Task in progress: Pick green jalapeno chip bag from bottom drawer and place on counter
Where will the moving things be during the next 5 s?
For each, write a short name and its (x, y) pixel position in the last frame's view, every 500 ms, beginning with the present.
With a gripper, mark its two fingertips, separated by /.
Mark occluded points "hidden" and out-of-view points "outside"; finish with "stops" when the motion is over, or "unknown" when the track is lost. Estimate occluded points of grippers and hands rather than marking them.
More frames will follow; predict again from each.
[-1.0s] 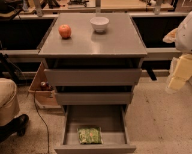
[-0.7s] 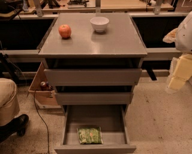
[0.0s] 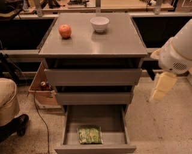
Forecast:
robot gripper with yellow fingers: (152, 102)/(151, 56) (143, 112)/(142, 70) (134, 122)/(133, 85) (127, 129)/(127, 94) (121, 130)/(121, 98) (112, 132)/(114, 102) (106, 132)/(108, 105) (103, 132)/(105, 107) (102, 134)/(105, 109) (99, 136)/(104, 113) (95, 137)/(101, 117)

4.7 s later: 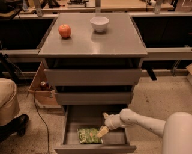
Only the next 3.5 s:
green jalapeno chip bag: (90, 135) (90, 136) (89, 136) (90, 135) (91, 134) (93, 132) (99, 129) (104, 125)
robot gripper with yellow fingers: (97, 136)/(103, 114) (94, 137)/(99, 118) (91, 138)/(96, 122) (89, 138)/(93, 125) (90, 133)/(92, 126) (92, 129)/(94, 126) (98, 126)/(99, 123) (104, 123)/(105, 120)

